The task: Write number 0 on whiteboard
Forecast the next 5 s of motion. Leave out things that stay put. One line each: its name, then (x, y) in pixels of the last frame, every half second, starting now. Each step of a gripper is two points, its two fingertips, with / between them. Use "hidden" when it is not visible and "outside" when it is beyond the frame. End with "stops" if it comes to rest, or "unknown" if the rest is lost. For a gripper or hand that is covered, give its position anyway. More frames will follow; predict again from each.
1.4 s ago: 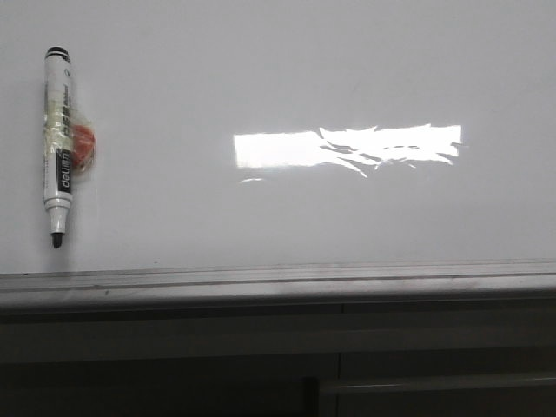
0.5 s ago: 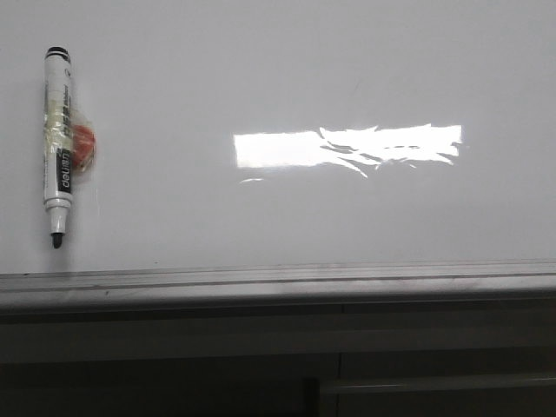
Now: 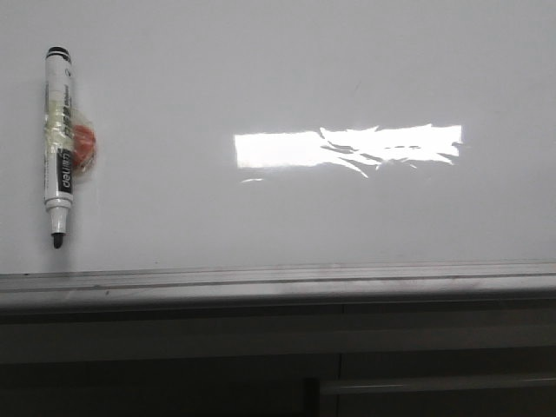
left gripper: outside outside outside outside outside outside outside outside (93, 162)/(41, 189) (106, 176)/(50, 198) (111, 184)/(52, 202)

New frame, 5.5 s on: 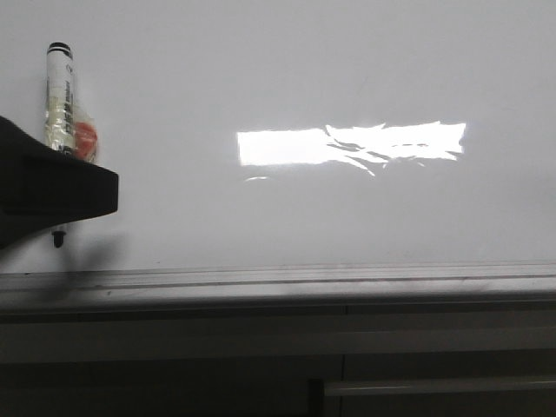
white marker with taped red magnet: (60, 143) (99, 134) (166, 72) (253, 68) (330, 95) (349, 115) (338, 124) (330, 129) (294, 129) (260, 145) (258, 146)
left gripper: (116, 193)/(54, 207) (115, 196)/(81, 195) (170, 155)/(137, 137) (223, 168)/(191, 125) (268, 221)/(237, 152) (278, 247)/(247, 172) (272, 250)/(242, 175) (269, 255)/(238, 178) outside outside outside
right gripper: outside outside outside outside outside (460, 33)/(431, 7) (436, 56)/(418, 26) (417, 74)/(407, 42) (371, 76)/(367, 51) (306, 106)/(314, 92) (289, 119)/(301, 109)

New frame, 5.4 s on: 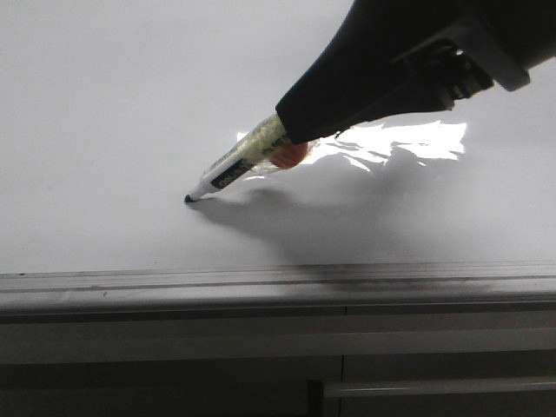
white marker with taped red magnet: (263, 144) (297, 54) (330, 97) (325, 167) (277, 195) (252, 145) (198, 139) (168, 137) (113, 101) (59, 64) (39, 53)
left gripper: outside outside outside outside outside outside outside (113, 223)/(111, 116) (78, 165)/(69, 100) (43, 107)/(27, 84) (34, 85)/(18, 88)
right gripper: (285, 126)/(298, 117) (317, 37)/(332, 33) (360, 97)/(375, 86) (365, 186)/(379, 167) (321, 222)/(336, 199) (326, 173)/(338, 144) (274, 155)/(283, 123) (244, 146)/(252, 111) outside outside outside

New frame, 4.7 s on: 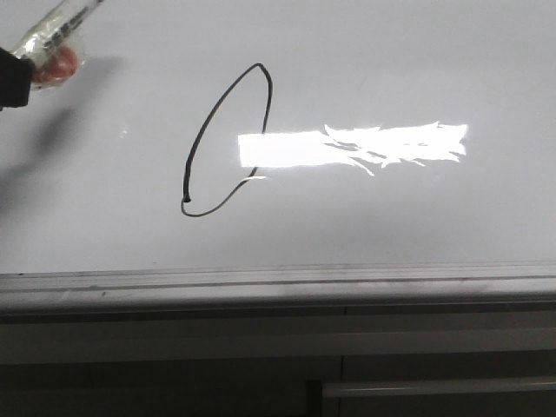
white marker with taped red magnet: (37, 49) (39, 56) (41, 62) (43, 68) (76, 121) (50, 87) (37, 92) (41, 97) (49, 100) (44, 99) (44, 99)
left gripper: (29, 83)/(10, 78) (38, 86)/(23, 94) (47, 89)/(35, 109) (56, 92)/(47, 125) (87, 146)/(73, 172) (59, 124)/(42, 146) (49, 125)/(29, 148) (54, 124)/(30, 152) (53, 125)/(25, 161) (36, 130)/(7, 170) outside

